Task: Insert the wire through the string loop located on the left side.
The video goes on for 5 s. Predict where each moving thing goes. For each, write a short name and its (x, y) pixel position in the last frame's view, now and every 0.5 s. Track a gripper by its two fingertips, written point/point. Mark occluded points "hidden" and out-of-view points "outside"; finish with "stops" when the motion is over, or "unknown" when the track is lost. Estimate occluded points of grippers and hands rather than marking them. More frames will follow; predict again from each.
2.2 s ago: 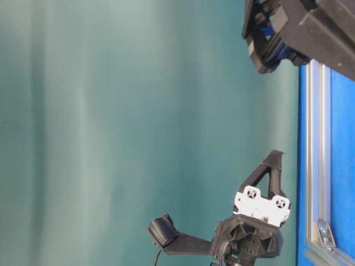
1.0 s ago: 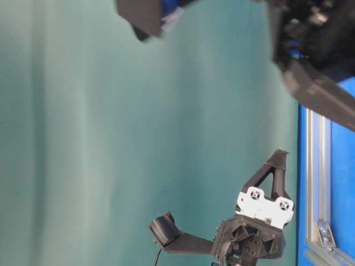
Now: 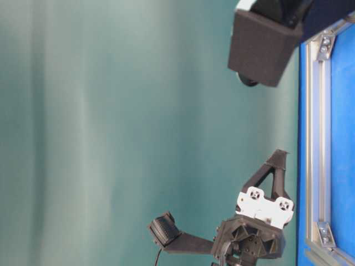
left gripper: (286, 152)/(283, 151) (290, 153)/(287, 152) (291, 154)/(288, 152) (291, 154)/(288, 152) (291, 154)/(288, 152) (291, 154)/(288, 152) (291, 155)/(289, 154) (292, 157)/(289, 156) stops

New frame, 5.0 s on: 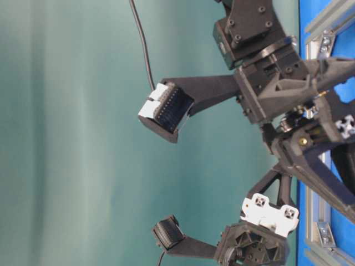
left gripper: (294, 159)/(291, 158) (294, 159)/(291, 158) (294, 159)/(291, 158) (294, 159)/(291, 158) (293, 168)/(291, 166) (292, 189)/(289, 188) outside outside outside outside outside

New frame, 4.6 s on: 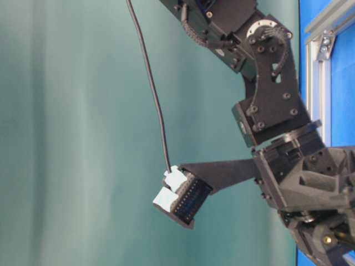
right gripper: outside outside outside outside outside outside outside outside (347, 180)/(354, 173) (339, 132)/(354, 115) (338, 134)/(354, 118)

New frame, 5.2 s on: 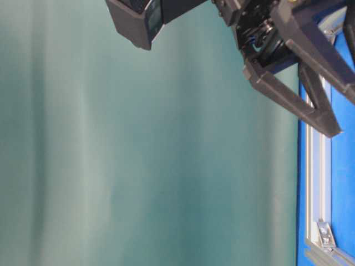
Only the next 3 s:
right gripper: (337, 135)/(354, 119) (332, 138)/(354, 123) (332, 138)/(354, 123) (322, 147)/(354, 134) (272, 160)/(300, 149) (258, 162)/(281, 157) (246, 161)/(267, 162)

